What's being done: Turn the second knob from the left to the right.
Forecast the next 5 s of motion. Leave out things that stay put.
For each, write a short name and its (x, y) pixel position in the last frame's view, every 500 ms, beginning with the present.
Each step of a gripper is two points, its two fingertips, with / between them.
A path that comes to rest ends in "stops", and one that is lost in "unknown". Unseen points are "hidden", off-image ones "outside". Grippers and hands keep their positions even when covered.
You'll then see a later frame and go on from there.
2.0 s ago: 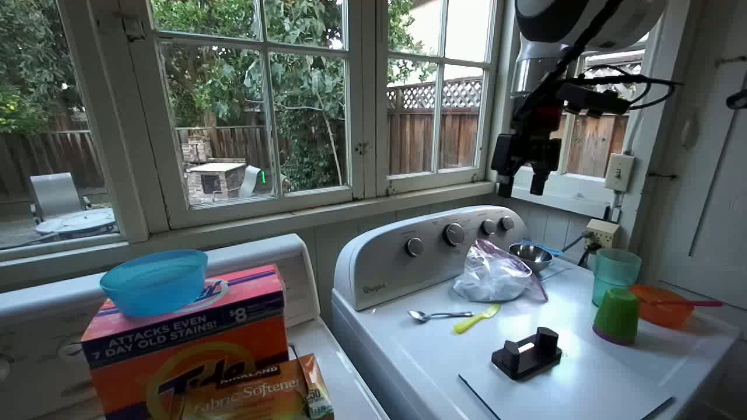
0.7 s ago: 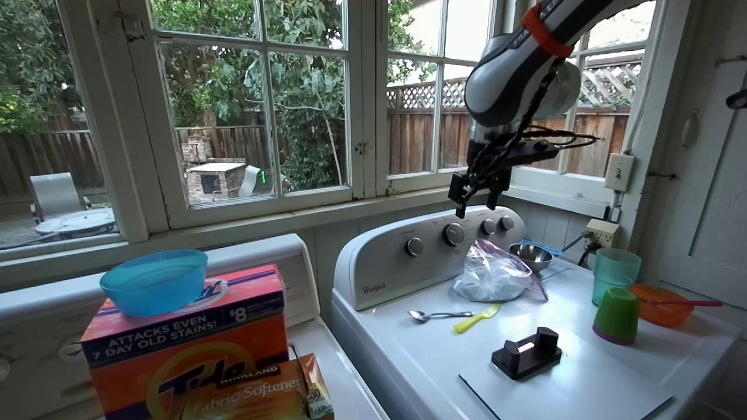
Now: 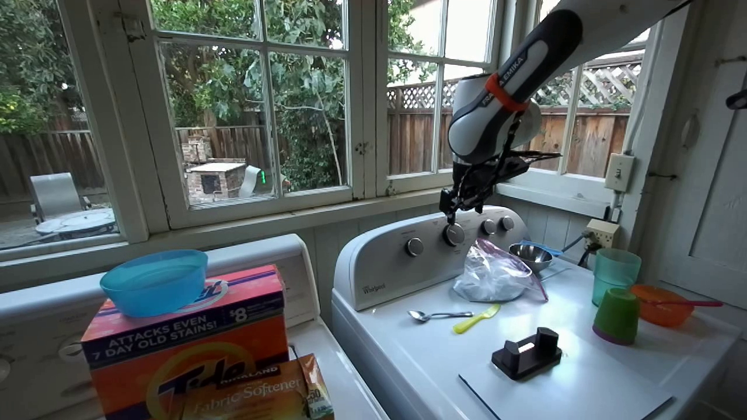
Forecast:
gripper: (477, 212)/(452, 223) (481, 214)/(456, 226) (477, 222)/(455, 235) (468, 227)/(447, 239) (464, 227)/(443, 240) (459, 230)/(444, 241) (460, 231)/(444, 240) (461, 234)/(444, 237) (461, 235)/(444, 235) (458, 228)/(440, 236) (460, 215)/(449, 232)

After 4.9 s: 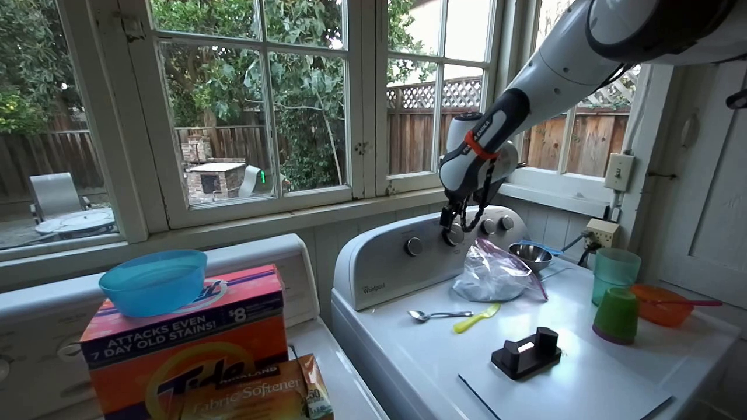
gripper: (459, 215)/(447, 232) (460, 220)/(449, 238) (463, 224)/(451, 242) (461, 226)/(448, 244) (461, 230)/(451, 245) (461, 231)/(451, 244) (462, 233)/(449, 243) (463, 236)/(448, 241) stops

